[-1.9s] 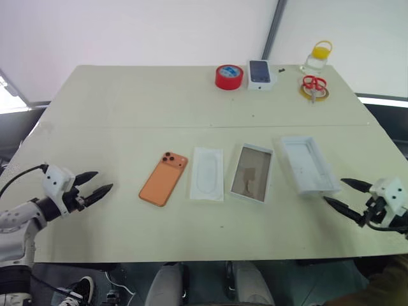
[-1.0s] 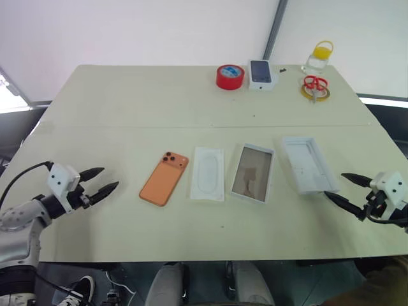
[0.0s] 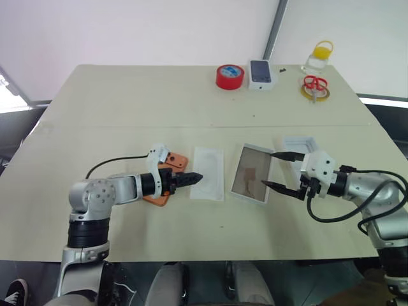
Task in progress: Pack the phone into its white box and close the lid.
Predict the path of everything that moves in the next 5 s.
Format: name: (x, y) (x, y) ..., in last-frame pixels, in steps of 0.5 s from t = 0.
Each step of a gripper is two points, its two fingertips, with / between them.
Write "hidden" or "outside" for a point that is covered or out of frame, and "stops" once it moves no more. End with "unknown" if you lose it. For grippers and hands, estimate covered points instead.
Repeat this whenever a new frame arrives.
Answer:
white insert tray: (207, 174) (212, 174) (213, 169) (207, 143) (217, 147) (224, 158) (230, 168) (229, 169) (231, 169) (227, 169) (226, 170)
white box base with brown interior: (252, 173) (253, 173) (254, 173) (251, 172) (231, 170) (230, 170) (230, 170) (230, 170) (230, 170) (227, 170) (226, 170)
left gripper: (203, 177)/(196, 175) (210, 179)/(204, 179) (203, 173)/(200, 174) (196, 150)/(193, 152) (206, 155)/(203, 157) (214, 161)/(211, 163) (224, 165)/(220, 168) (207, 154)/(192, 150) (184, 156)/(170, 147) (153, 157)/(145, 156) (143, 171)/(138, 173)
right gripper: (261, 181)/(270, 154) (262, 179)/(271, 154) (254, 204)/(259, 177) (247, 201)/(249, 196) (229, 197)/(231, 192) (244, 193)/(248, 178) (254, 186)/(260, 164) (231, 162)/(233, 160) (231, 171)/(232, 170) (205, 155)/(207, 153) (185, 167)/(185, 165)

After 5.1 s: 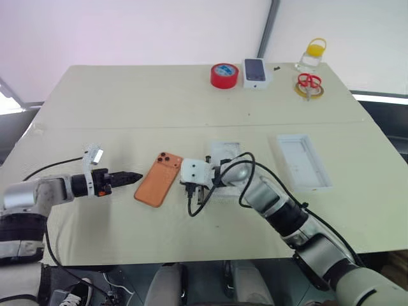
orange phone: (159, 180) (160, 180) (168, 177) (169, 174) (169, 172) (169, 169) (169, 171) (170, 173) (170, 172) (166, 165) (169, 166)
left gripper: (143, 175)/(138, 177) (159, 177)/(153, 178) (164, 173)/(159, 175) (173, 169)/(167, 172) (181, 167)/(174, 170) (189, 164)/(181, 168) (184, 166)/(178, 168) (180, 168)/(176, 170) (179, 167)/(175, 170) (176, 159)/(173, 163) (179, 161)/(176, 163)
right gripper: (181, 174)/(182, 171) (177, 175)/(178, 172) (182, 170)/(183, 166) (183, 168)/(184, 164) (183, 167)/(183, 163) (182, 166)/(183, 163) (182, 166)/(182, 163) (182, 166)/(182, 163) (184, 166)/(185, 161) (210, 194)/(211, 176) (216, 196)/(218, 183)

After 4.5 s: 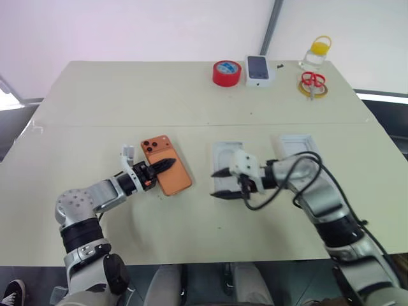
orange phone: (166, 165) (169, 166) (172, 167) (175, 156) (186, 153) (203, 164) (209, 165) (209, 166) (207, 167) stops
white insert tray: (229, 168) (229, 167) (229, 166) (218, 164) (212, 169) stops
white box base with brown interior: (229, 170) (229, 168) (229, 167) (218, 165) (212, 170) stops
left gripper: (176, 159)/(173, 163) (179, 161)/(176, 163) (182, 162)/(179, 164) (185, 151)/(181, 154) (197, 149)/(193, 152) (213, 163)/(209, 164) (226, 157)/(221, 159) (227, 158)/(221, 159) (225, 162)/(219, 163) (222, 164)/(215, 165) (210, 157)/(198, 164)
right gripper: (210, 194)/(211, 176) (216, 196)/(218, 183) (223, 197)/(224, 191) (212, 195)/(213, 191) (212, 200)/(213, 181) (235, 185)/(241, 164) (239, 180)/(246, 159) (236, 179)/(243, 159) (233, 179)/(240, 159) (231, 179)/(239, 159) (230, 179)/(237, 159)

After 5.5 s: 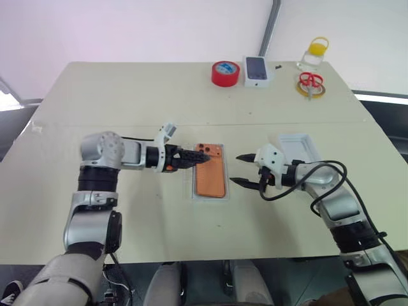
orange phone: (210, 170) (213, 171) (214, 171) (248, 169) (262, 171) stops
white box base with brown interior: (211, 172) (212, 172) (214, 172) (248, 171) (263, 172) stops
white box lid with phone picture: (305, 162) (309, 164) (310, 164) (314, 166) (310, 164) (307, 164) stops
left gripper: (211, 158)/(197, 164) (200, 163)/(191, 166) (190, 169)/(188, 170) (235, 178)/(233, 180) (245, 177)/(244, 178) (234, 172)/(230, 168) (208, 178)/(198, 152) (202, 187)/(192, 159) (197, 196)/(187, 166) (195, 200)/(184, 168) (196, 197)/(187, 166)
right gripper: (229, 178)/(235, 157) (230, 174)/(234, 161) (231, 168)/(232, 166) (262, 164)/(263, 162) (279, 173)/(280, 171) (278, 172)/(282, 167) (285, 173)/(300, 155) (280, 167)/(292, 158) (275, 161)/(283, 161) (276, 156)/(283, 160) (284, 164)/(288, 166)

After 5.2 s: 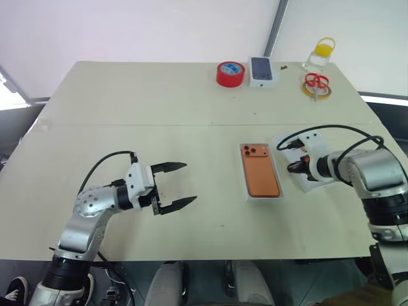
white box lid with phone picture: (305, 162) (278, 164) (245, 168) (226, 169) (231, 166) (242, 162) (251, 162) (252, 163) (259, 166) (265, 170) (265, 171)
left gripper: (197, 196)/(187, 164) (199, 186)/(192, 165) (202, 173)/(199, 165) (209, 165)/(208, 165) (222, 161)/(220, 161) (238, 159)/(236, 159) (242, 161)/(240, 160) (226, 155)/(224, 154) (238, 162)/(236, 161) (242, 167)/(240, 166) (244, 164)/(242, 163)
right gripper: (287, 168)/(290, 169) (264, 169)/(267, 171) (237, 171)/(240, 173) (221, 168)/(223, 170) (225, 158)/(228, 161) (249, 153)/(253, 157) (276, 150)/(279, 153) (272, 150)/(274, 148) (274, 153)/(276, 152) (279, 159)/(280, 158) (285, 160)/(287, 158)

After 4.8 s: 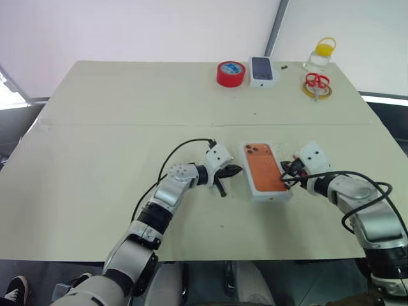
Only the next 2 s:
left gripper: (243, 168)/(241, 168) (246, 157)/(244, 157) (256, 154)/(254, 154) (225, 159)/(217, 149) (191, 155)/(177, 136)
right gripper: (280, 163)/(282, 162) (292, 154)/(294, 152) (270, 180)/(272, 179) (272, 179)/(282, 168) (275, 171)/(293, 151)

